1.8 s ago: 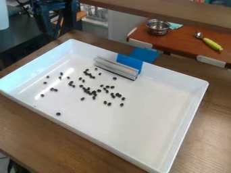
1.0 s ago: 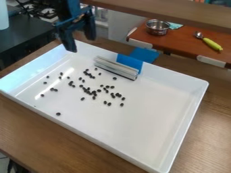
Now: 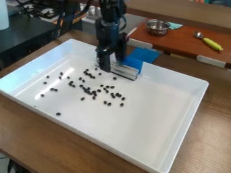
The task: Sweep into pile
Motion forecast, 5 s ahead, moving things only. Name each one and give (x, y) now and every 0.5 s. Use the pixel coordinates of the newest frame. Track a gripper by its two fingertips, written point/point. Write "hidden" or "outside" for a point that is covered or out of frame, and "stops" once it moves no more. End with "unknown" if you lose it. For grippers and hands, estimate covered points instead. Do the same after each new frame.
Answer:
silver metal bar: (116, 68) (116, 68) (116, 68) (113, 70) (98, 76) (81, 86) (62, 96) (52, 93) (97, 76) (130, 73) (134, 79)
black beans: (88, 89) (88, 89) (88, 89) (87, 89) (86, 90) (80, 94) (68, 102) (62, 105) stops
black robot gripper: (106, 72)/(121, 62) (110, 70)/(121, 63) (113, 69)/(120, 64) (110, 71)/(117, 65) (95, 77)/(101, 71) (78, 86)/(85, 79) (58, 96)/(67, 89) (46, 93)/(57, 86) (91, 76)/(98, 69) (127, 74)/(133, 68) (130, 80)/(137, 73)

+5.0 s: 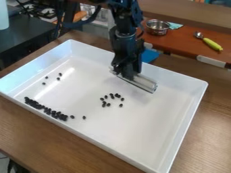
silver metal bar: (134, 79) (123, 88) (105, 95) (86, 102) (81, 90) (83, 69) (86, 46) (72, 50) (69, 58) (75, 57) (80, 58)
black beans: (62, 105) (62, 106) (59, 107) (56, 109) (55, 110) (53, 110) stops
black robot gripper: (130, 80)/(137, 73) (118, 87)/(128, 81) (98, 94)/(108, 88) (78, 101)/(88, 94) (73, 90)/(82, 83) (75, 70)/(84, 63) (81, 47)/(88, 40) (68, 51)/(75, 45) (65, 59)/(72, 52) (71, 57)/(78, 50) (76, 58)/(83, 52)

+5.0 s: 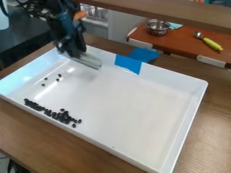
silver metal bar: (80, 58) (78, 62) (75, 66) (66, 73) (52, 83) (45, 93) (43, 101) (49, 107) (85, 87) (99, 88) (92, 102)
black beans: (53, 112) (53, 112) (53, 112) (53, 112) (53, 112) (55, 115) (59, 118) (66, 122) stops
white plastic tray: (110, 101) (110, 101) (110, 101) (110, 101) (110, 101) (112, 101) (114, 102) (118, 104) stops
black robot gripper: (76, 58)/(83, 52) (74, 62)/(81, 55) (72, 66)/(79, 60) (62, 74)/(69, 67) (47, 85)/(55, 77) (41, 94)/(48, 87) (39, 103)/(47, 94) (46, 109)/(54, 100) (80, 88)/(87, 81) (95, 88)/(103, 81) (87, 102)/(96, 94)

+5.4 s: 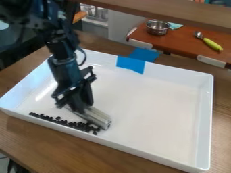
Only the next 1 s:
silver metal bar: (86, 113) (93, 97) (123, 78)
black robot gripper: (81, 113)/(90, 105) (87, 96)/(96, 89) (120, 79)/(126, 73)

